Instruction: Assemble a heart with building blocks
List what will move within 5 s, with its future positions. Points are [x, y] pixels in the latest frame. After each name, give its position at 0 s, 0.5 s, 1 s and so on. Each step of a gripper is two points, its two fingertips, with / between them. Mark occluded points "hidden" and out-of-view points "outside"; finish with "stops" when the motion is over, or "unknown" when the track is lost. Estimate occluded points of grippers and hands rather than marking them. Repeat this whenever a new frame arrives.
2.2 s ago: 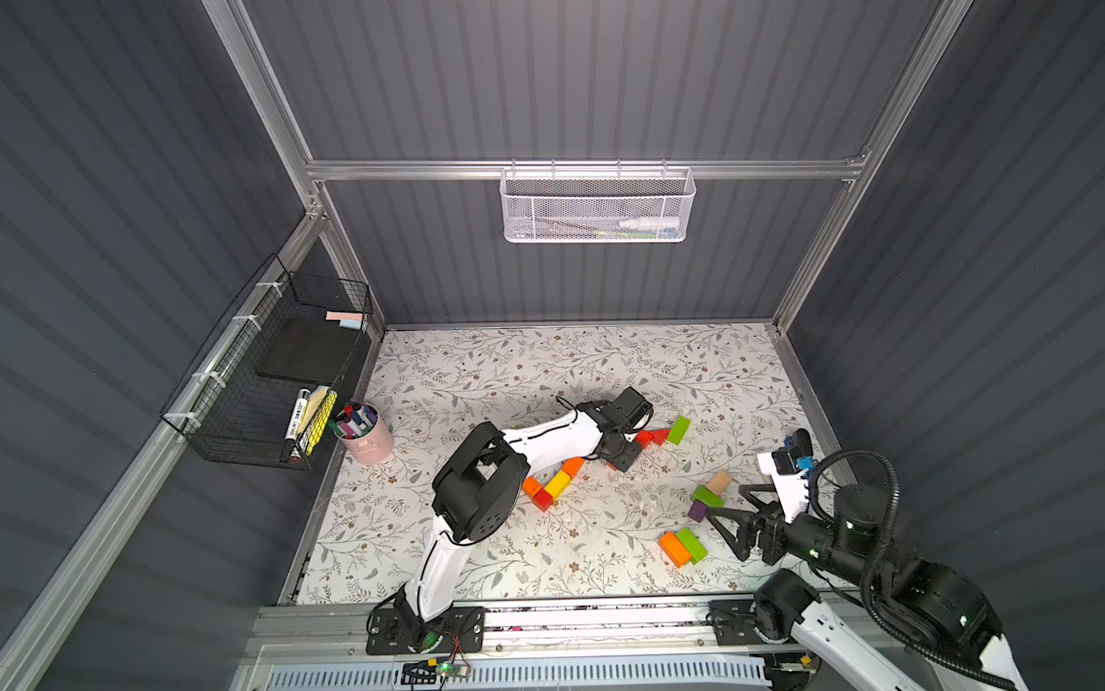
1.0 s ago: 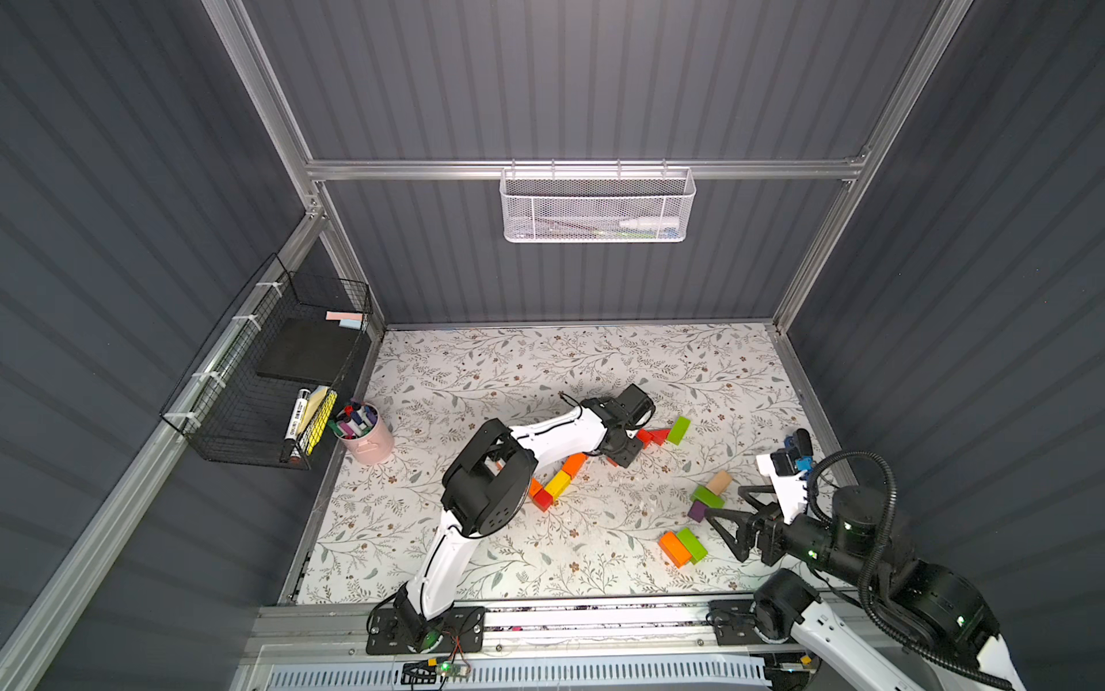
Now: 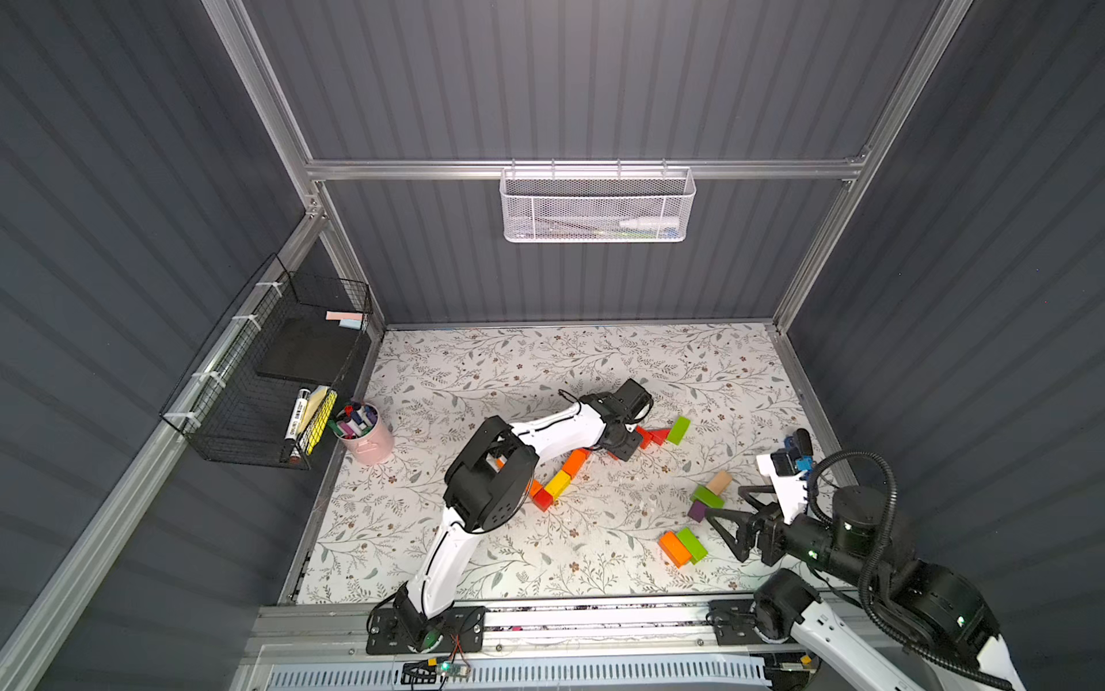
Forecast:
tan wooden block: [718, 482] [718, 482] [718, 482] [718, 482] hidden hidden hidden [708, 456] stops
robot's left gripper: [615, 439]/[625, 445] [616, 438]/[626, 445] [614, 437]/[628, 447] [606, 412]/[641, 433] [590, 355]/[623, 380] [593, 367]/[623, 397] stops
robot's right gripper: [705, 508]/[736, 488] [705, 508]/[736, 488] [705, 508]/[736, 488] [701, 482]/[740, 480] [715, 468]/[745, 481] [715, 476]/[737, 486] [708, 467]/[719, 471] [701, 447]/[712, 447] [693, 452]/[703, 450] [688, 452]/[715, 447] [704, 470]/[724, 474]

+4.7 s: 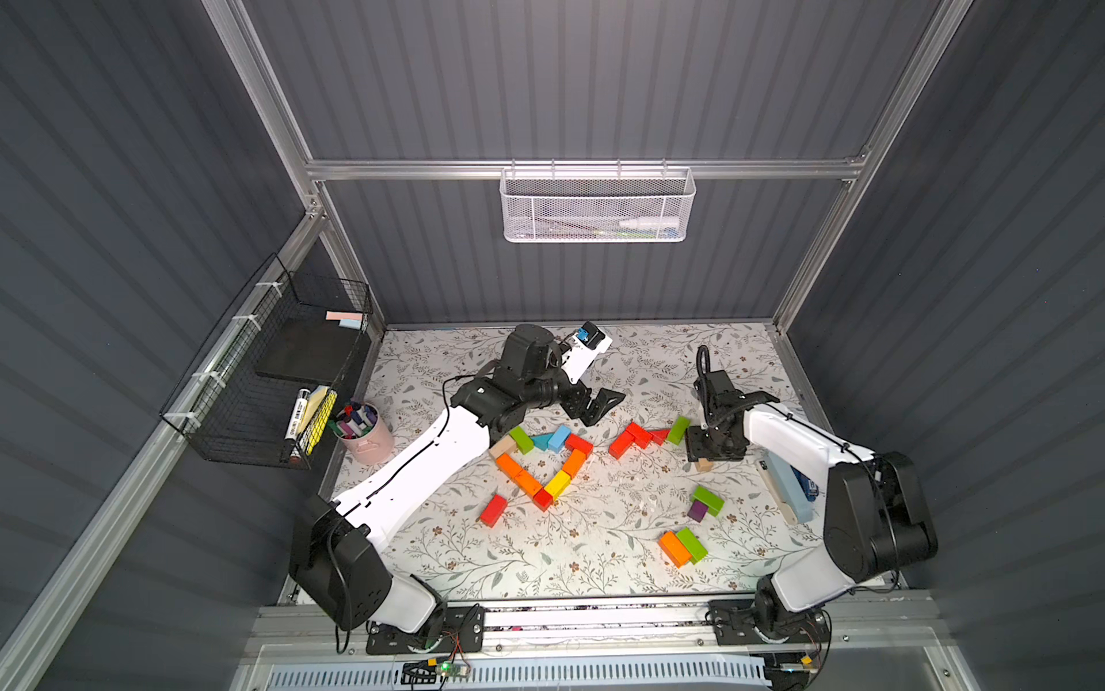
tan wooden block: [703, 460] hidden hidden hidden hidden hidden hidden hidden hidden [699, 434] [699, 434]
robot's right gripper: [691, 453]/[717, 453] [701, 468]/[717, 472] [703, 465]/[715, 469] [709, 458]/[724, 462] [701, 449]/[720, 453] [698, 443]/[716, 447] [694, 440]/[711, 443] [694, 438]/[711, 441] [695, 447]/[717, 452] [689, 488]/[724, 497] [685, 495]/[722, 507]

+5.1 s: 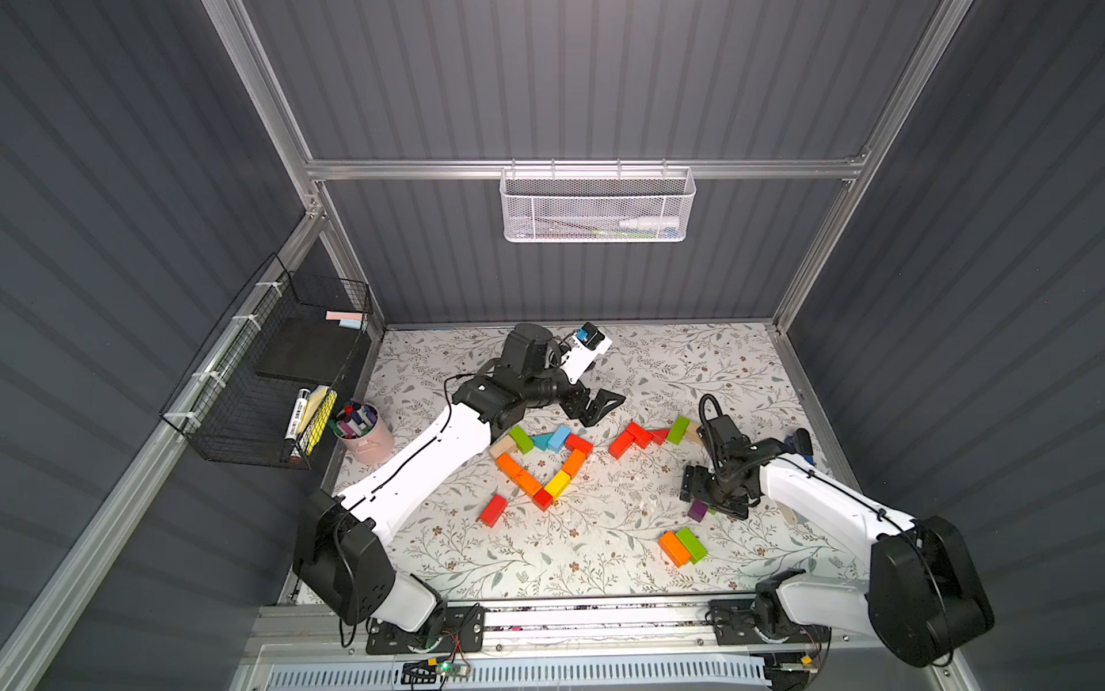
green rectangular block: hidden [680, 491] [667, 487] [653, 483] [648, 481] [649, 479] [649, 479] [644, 472] [640, 467] stops
robot's right gripper: [683, 494]/[719, 506] [662, 484]/[693, 493] [645, 476]/[677, 474] [647, 484]/[680, 472] [644, 485]/[673, 471] [643, 479]/[659, 470] [644, 482]/[655, 474] [639, 476]/[647, 468] [633, 468]/[641, 460] stops

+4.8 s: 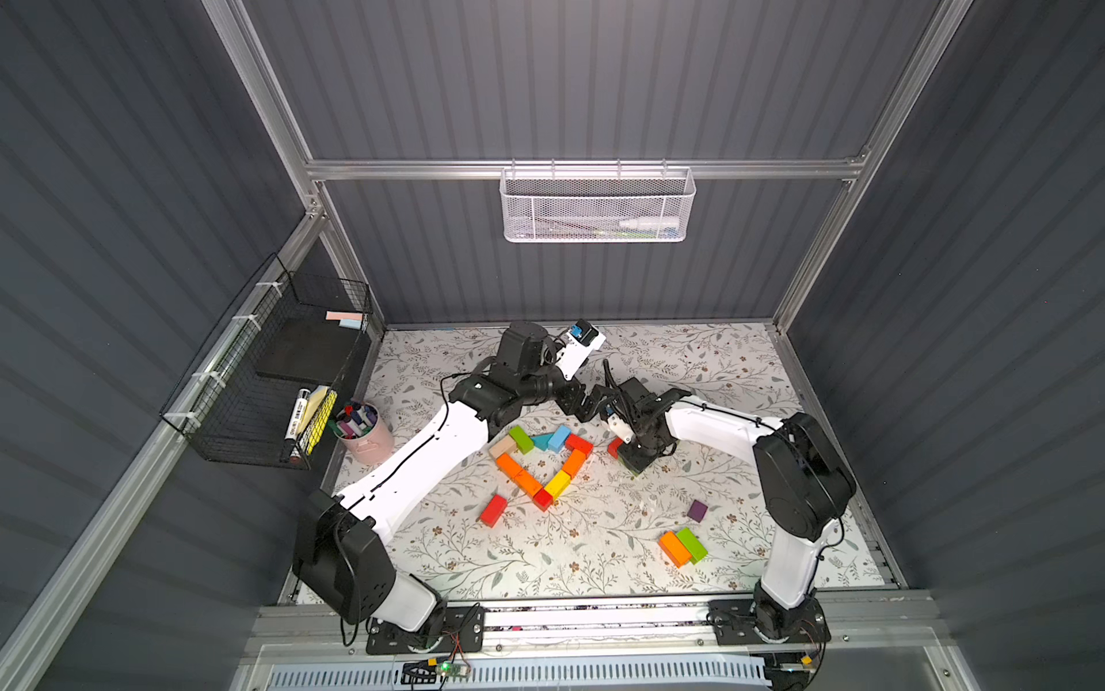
orange rectangular block: [673, 549] [673, 549] [673, 549] [673, 550] [670, 551] [666, 551] [647, 548] [635, 544] [635, 544] hidden [637, 548]
robot's left gripper: [587, 364]/[616, 392] [587, 364]/[616, 392] [587, 363]/[616, 392] [588, 363]/[617, 392] [588, 363]/[617, 393] [588, 364]/[617, 393] [588, 365]/[617, 393] [570, 436]/[605, 453] [613, 526]/[654, 530] [624, 549]/[658, 552] [625, 527]/[646, 529]
robot's right gripper: [628, 464]/[638, 455] [636, 463]/[657, 451] [675, 517]/[702, 516] [662, 546]/[683, 542] [667, 563]/[691, 560] [671, 560]/[697, 556] [635, 543]/[656, 541] [629, 513]/[652, 510] [664, 513]/[689, 494] [690, 528]/[713, 505] [687, 529]/[711, 507]

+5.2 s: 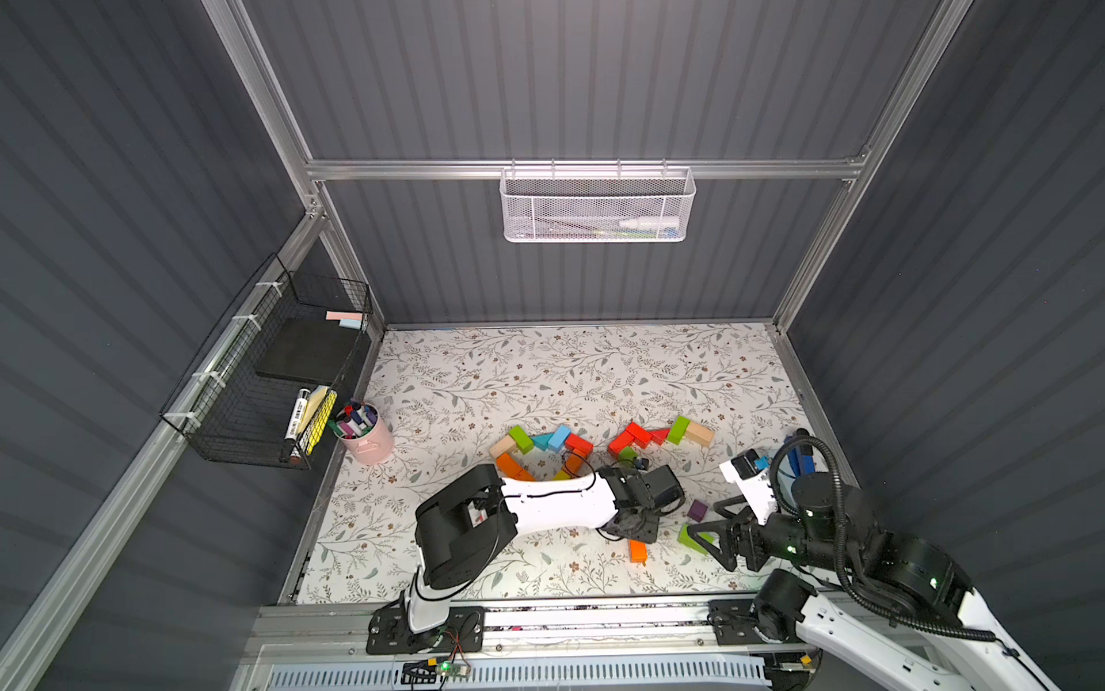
robot's left gripper: [627, 525]/[646, 528] [614, 525]/[646, 536] [615, 532]/[646, 542] [617, 538]/[636, 544] [645, 515]/[657, 522] [681, 458]/[693, 466] [685, 445]/[696, 452] [693, 453]/[703, 460] stops
robot's right gripper: [688, 526]/[712, 505] [688, 524]/[714, 504] [689, 525]/[714, 504] [692, 533]/[718, 507] [736, 549]/[758, 515] [739, 548]/[762, 515] stops

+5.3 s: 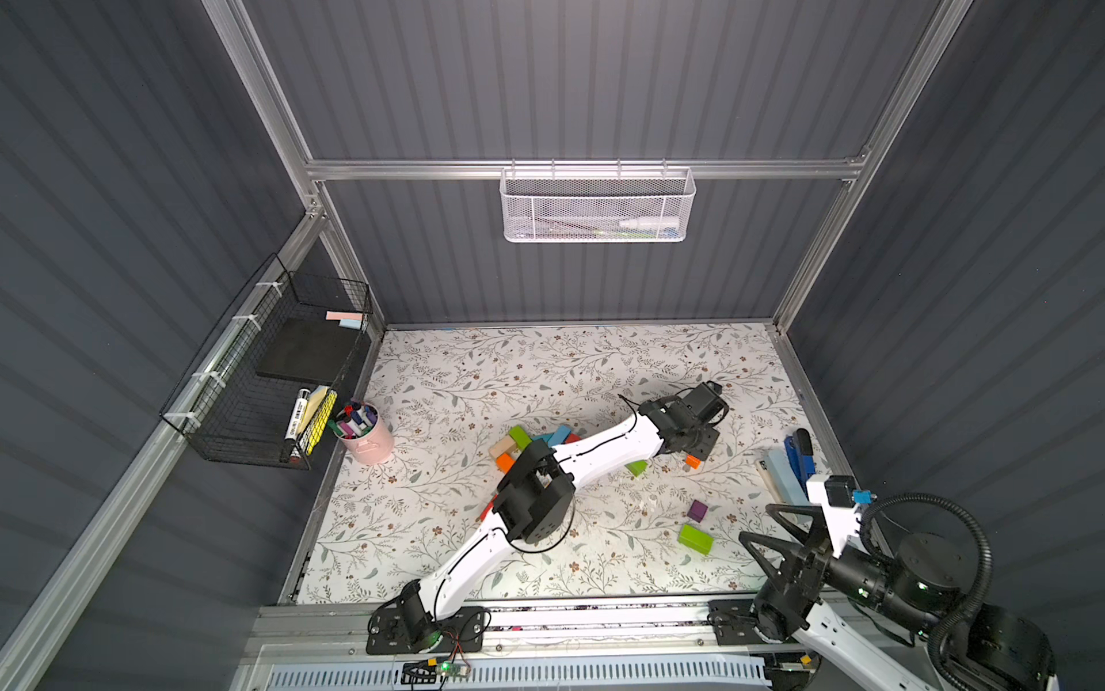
green rectangular block: [696, 539] [696, 539] [696, 539] [696, 539] [698, 543] [704, 557] [711, 571] [715, 579] [715, 579] [712, 579] [702, 580]
robot's left gripper: [688, 431]/[708, 439] [634, 337]/[668, 348] [588, 354]/[623, 379] [582, 361]/[616, 389] stops
robot's right gripper: [738, 530]/[764, 505] [713, 496]/[750, 486] [678, 495]/[723, 492] [677, 523]/[717, 521] [674, 538]/[706, 535] [667, 542]/[694, 535] [663, 530]/[692, 524] [687, 548]/[736, 562] [687, 555]/[734, 578] [687, 553]/[734, 578] [672, 562]/[716, 576]

